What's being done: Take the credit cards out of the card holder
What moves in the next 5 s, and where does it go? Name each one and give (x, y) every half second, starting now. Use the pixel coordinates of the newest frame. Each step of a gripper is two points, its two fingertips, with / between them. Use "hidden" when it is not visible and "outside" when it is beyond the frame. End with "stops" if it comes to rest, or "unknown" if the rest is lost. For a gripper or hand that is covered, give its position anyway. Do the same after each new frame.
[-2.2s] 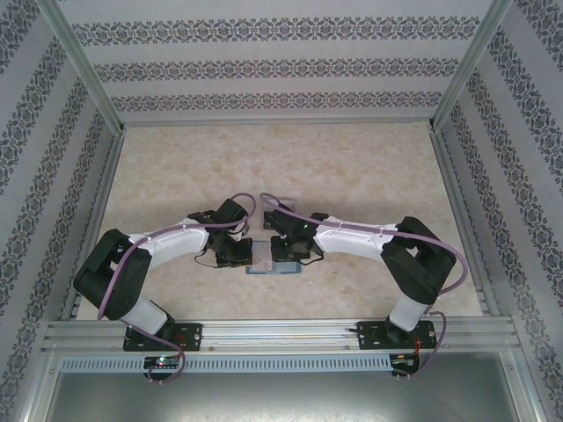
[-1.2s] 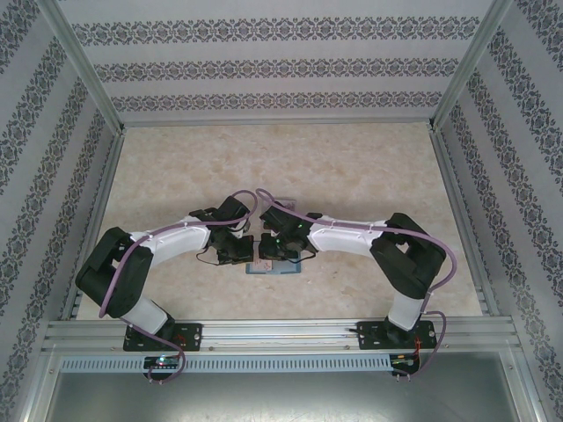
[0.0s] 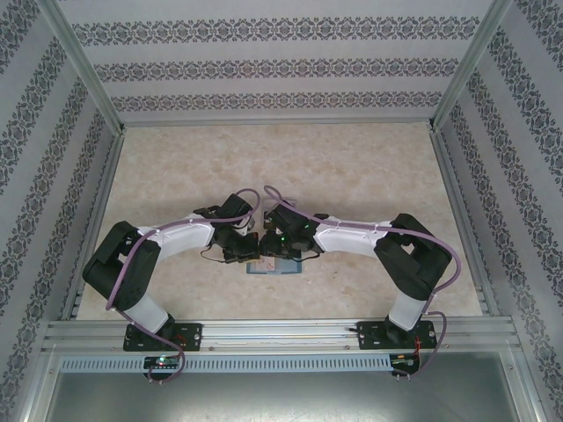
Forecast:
pink patterned credit card: (265, 257) (265, 257) (265, 257) (264, 257) (263, 257) (262, 257) (261, 257) (261, 256) (261, 256) (267, 256) (282, 251)
robot's right gripper: (262, 252)/(272, 253) (265, 253)/(274, 254) (267, 253)/(275, 255) (267, 253)/(274, 255) (269, 253)/(272, 255) (269, 253)/(273, 255) (268, 253)/(273, 255) (265, 254)/(271, 256) (266, 253)/(268, 254) (273, 252)/(273, 253) (287, 248)/(287, 248)

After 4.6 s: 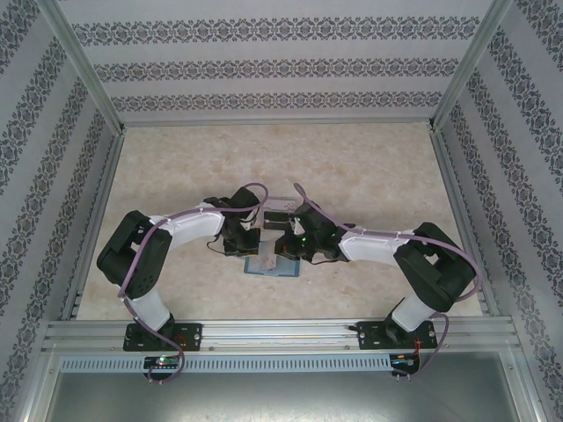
pink patterned credit card: (267, 256) (284, 250) (289, 223) (282, 205) stops
robot's left gripper: (257, 254)/(258, 254) (257, 253)/(258, 253) (258, 244)/(258, 244) (243, 251)/(244, 250) (240, 253)/(241, 253) (240, 254)/(241, 253) (242, 254)/(243, 254) (244, 260)/(245, 259) (244, 270)/(245, 270) (243, 267)/(244, 267) (239, 260)/(239, 260)
robot's right gripper: (274, 252)/(275, 252) (287, 245)/(288, 245) (292, 223)/(292, 223) (291, 207)/(291, 207) (281, 196)/(281, 195) (281, 203)/(282, 200) (283, 195)/(285, 188) (280, 214)/(284, 209) (277, 229)/(281, 228) (256, 250)/(261, 251) (242, 255)/(250, 256)

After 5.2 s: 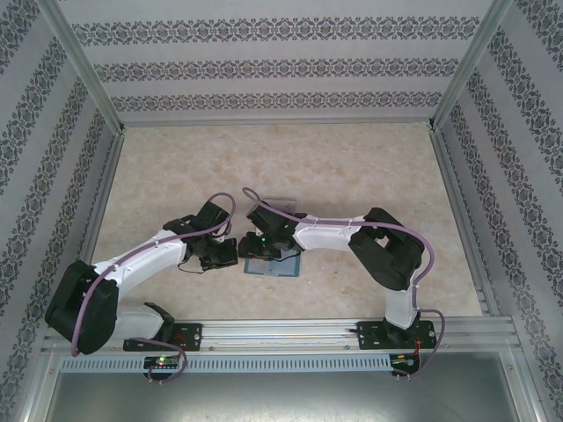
blue card holder: (273, 258) (283, 260) stops
pink patterned credit card: (259, 258) (271, 259) stops
robot's left gripper: (238, 262)/(238, 261) (241, 256)/(242, 256) (242, 257)/(242, 256) (243, 255)/(245, 255) (246, 254)/(251, 252) (242, 253)/(252, 251) (245, 253)/(253, 251) (250, 256)/(250, 256) stops
robot's right gripper: (242, 255)/(253, 256) (255, 258)/(270, 256) (268, 258)/(282, 254) (257, 262)/(264, 260) (257, 263)/(265, 262) (257, 262)/(264, 262) (258, 262)/(265, 262) (257, 262)/(268, 261) (269, 261)/(285, 258) (281, 261)/(298, 255) (288, 258)/(289, 258)

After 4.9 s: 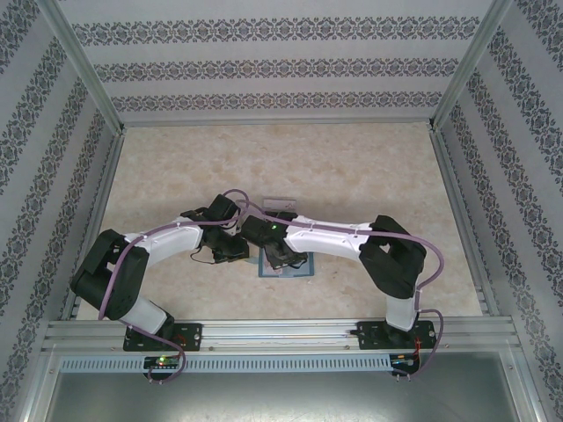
robot's left gripper: (250, 257)/(251, 256) (250, 257)/(251, 256) (250, 256)/(251, 256) (250, 256)/(251, 255) (250, 257)/(250, 257) (250, 257)/(250, 257) (250, 258)/(250, 257) (250, 257)/(250, 257) (247, 257)/(250, 256) (251, 246)/(254, 245) (270, 258)/(271, 258)
robot's right gripper: (287, 259)/(291, 257) (295, 263)/(296, 262) (295, 265)/(304, 263) (302, 267)/(316, 262) (299, 259)/(306, 257) (274, 254)/(280, 254) (271, 260)/(280, 259) (270, 259)/(282, 259) (272, 260)/(285, 259) (275, 260)/(289, 260) (276, 260)/(288, 260)

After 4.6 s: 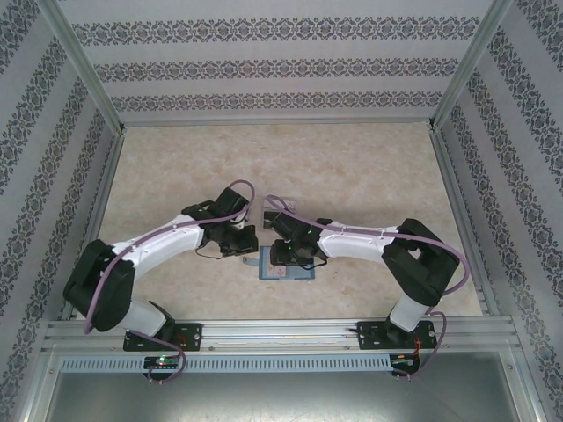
pink patterned credit card: (276, 262) (276, 262) (276, 262) (275, 262) (282, 261) (288, 261) (293, 259) (294, 259) (292, 259) (296, 255) (296, 242)
robot's left gripper: (258, 250)/(259, 249) (271, 260)/(271, 260) (271, 261)/(272, 261) (271, 261)/(271, 261) (271, 260)/(272, 260) (271, 260)/(271, 260) (271, 261)/(271, 260) (271, 261)/(271, 260) (271, 261)/(271, 260) (269, 260)/(270, 259) (266, 259)/(266, 259)
robot's right gripper: (276, 260)/(289, 260) (276, 260)/(287, 260) (274, 259)/(284, 261) (279, 259)/(283, 260) (283, 258)/(284, 258) (296, 256)/(297, 257) (296, 255)/(297, 255) (294, 255)/(296, 255) (289, 256)/(291, 256) (295, 253)/(296, 253) (300, 231)/(301, 231)

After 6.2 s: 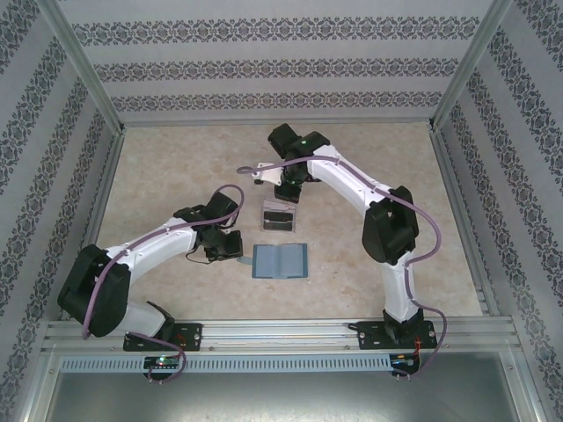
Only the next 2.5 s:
robot's left gripper: (240, 254)/(243, 254) (238, 255)/(241, 254) (236, 257)/(240, 256) (218, 250)/(246, 244) (194, 221)/(224, 218) (157, 211)/(188, 206)
robot's right gripper: (281, 196)/(281, 196) (281, 204)/(282, 203) (283, 201)/(283, 195) (299, 199)/(311, 171) (340, 206)/(365, 187) (364, 200)/(394, 197)

